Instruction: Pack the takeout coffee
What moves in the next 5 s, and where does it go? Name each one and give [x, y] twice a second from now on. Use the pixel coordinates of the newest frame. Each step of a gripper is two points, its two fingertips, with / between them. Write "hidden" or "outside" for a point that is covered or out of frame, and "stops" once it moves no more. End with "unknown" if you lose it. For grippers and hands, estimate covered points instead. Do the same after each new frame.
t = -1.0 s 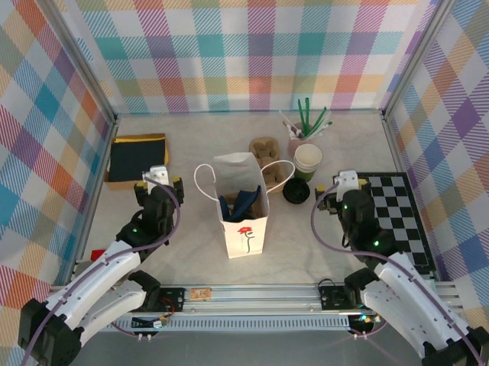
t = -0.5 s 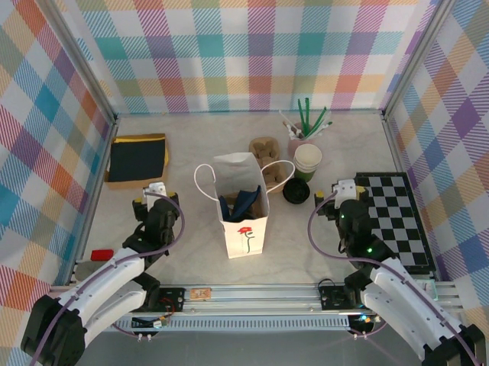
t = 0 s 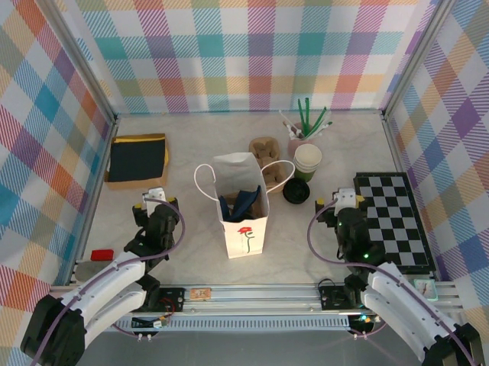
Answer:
robot's left gripper: [142, 204]/[166, 199] [141, 201]/[165, 195] [140, 192]/[164, 185] [143, 188]/[167, 181] [146, 188]/[173, 183] [148, 187]/[175, 183] [149, 187]/[177, 183] [150, 188]/[178, 184] [156, 186]/[183, 185] [160, 186]/[187, 187] [158, 177]/[185, 177]
robot's right gripper: [323, 199]/[353, 197] [328, 198]/[357, 199] [330, 190]/[358, 192] [328, 180]/[355, 182] [325, 181]/[352, 181] [324, 181]/[351, 181] [325, 179]/[353, 179] [324, 181]/[352, 181] [322, 182]/[349, 181] [319, 182]/[346, 179] [326, 171]/[353, 172]

